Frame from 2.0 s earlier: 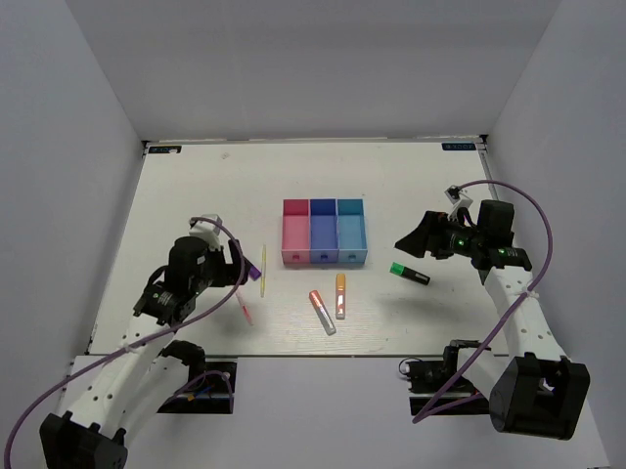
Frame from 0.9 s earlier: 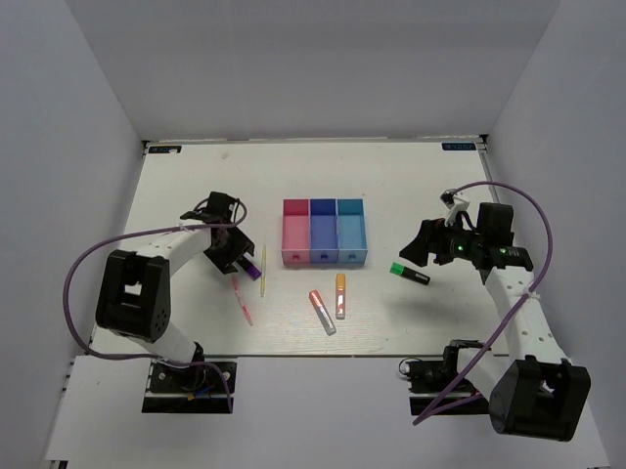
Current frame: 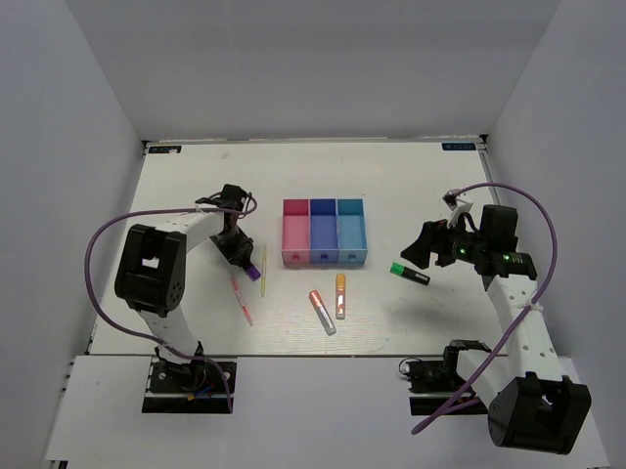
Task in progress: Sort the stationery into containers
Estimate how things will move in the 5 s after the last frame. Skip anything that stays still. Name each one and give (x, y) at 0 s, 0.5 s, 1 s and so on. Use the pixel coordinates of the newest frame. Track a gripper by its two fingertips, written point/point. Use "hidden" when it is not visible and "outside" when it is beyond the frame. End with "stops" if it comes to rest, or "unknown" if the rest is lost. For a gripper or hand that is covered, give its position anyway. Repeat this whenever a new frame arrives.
purple-capped highlighter: (246, 266) (248, 257) (276, 220) (293, 218) (295, 228) stops
green-capped highlighter: (410, 274) (410, 274) (410, 274) (410, 274) (410, 274) (410, 274) (410, 274) (410, 274) (394, 267) (316, 225) (299, 223)
robot's left gripper: (241, 264)/(247, 260) (243, 254)/(251, 250) (280, 209)/(289, 209) (287, 208)/(295, 208) (291, 212)/(291, 212) (237, 260)/(254, 258) (211, 284)/(240, 278) (208, 289)/(237, 282) (209, 290)/(237, 283) (207, 295)/(234, 287) (209, 298)/(235, 288)
robot's right gripper: (402, 252)/(424, 246) (402, 252)/(424, 246) (412, 250)/(412, 250) (412, 250)/(412, 249) (410, 250)/(414, 249) (406, 253)/(427, 246) (399, 267)/(411, 252) (401, 276)/(405, 268) (392, 250)/(395, 243) (306, 221)/(313, 219) (289, 215)/(297, 215)

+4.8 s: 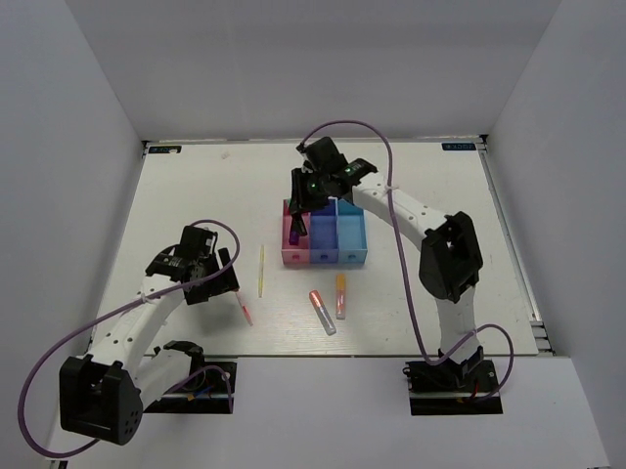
green-capped highlighter: (298, 219) (300, 228) (302, 234) stops
thin pink pen: (242, 300) (242, 300) (242, 300) (242, 300) (245, 296) (299, 230) (320, 222) (321, 225) stops
robot's left gripper: (208, 297)/(235, 288) (212, 298)/(237, 288) (221, 301)/(237, 291) (230, 302)/(244, 295) (238, 296)/(239, 296) (299, 219)/(300, 219) (320, 212)/(321, 212) (322, 211)/(323, 211) (241, 259)/(254, 257) (253, 270)/(267, 268) (256, 270)/(258, 270)
robot's right gripper: (291, 211)/(298, 211) (291, 220)/(300, 219) (296, 213)/(296, 213) (338, 238)/(341, 236) (350, 242)/(365, 235) (384, 231)/(386, 230) (389, 234)/(398, 230) (392, 233)/(392, 233) (388, 239)/(392, 237) (390, 239)/(394, 237) (386, 241)/(400, 236)

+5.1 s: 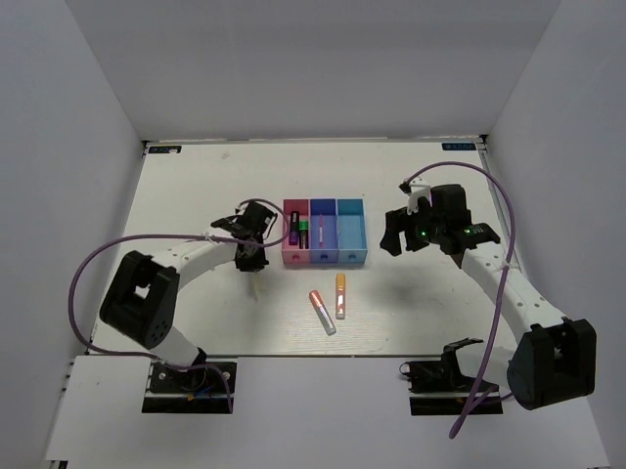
thin yellow pen: (255, 275) (306, 231) (329, 223) (329, 230) stops
tube with yellow-orange cap: (340, 296) (340, 296) (340, 296) (340, 296) (340, 296) (346, 295) (340, 274) (343, 256) (347, 238) stops
grey tube with red-orange cap: (322, 312) (322, 312) (322, 312) (322, 312) (322, 312) (322, 312) (322, 312) (322, 312) (322, 312) (324, 310) (340, 297)
robot's left gripper: (255, 269)/(257, 268) (309, 218)/(311, 218) (325, 214)/(331, 214) (310, 223)/(318, 223) (233, 301)/(247, 299) (233, 310)/(247, 306) (262, 306)/(277, 305) (301, 299)/(319, 296) (308, 298)/(327, 295) (312, 305)/(330, 303) (324, 305)/(331, 305)
robot's right gripper: (382, 243)/(403, 235) (380, 250)/(397, 242) (379, 254)/(384, 252) (354, 276)/(360, 273) (339, 292)/(355, 284) (338, 290)/(343, 287) (334, 275)/(339, 271) (348, 217)/(355, 215) (346, 203)/(358, 202) (359, 207)/(372, 207) (390, 217)/(403, 218)

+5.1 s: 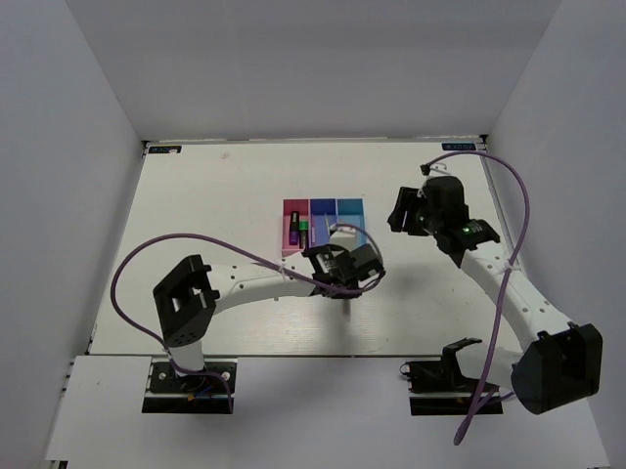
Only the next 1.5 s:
grey tube with red-orange cap: (345, 293) (355, 236) (345, 228) (351, 232)
robot's left gripper: (342, 289)/(349, 289) (354, 215)/(361, 214) (339, 216)/(349, 216) (337, 224)/(337, 224)
robot's right gripper: (390, 219)/(410, 220) (408, 242)/(408, 242) (413, 242)/(415, 242) (400, 248)/(428, 244)

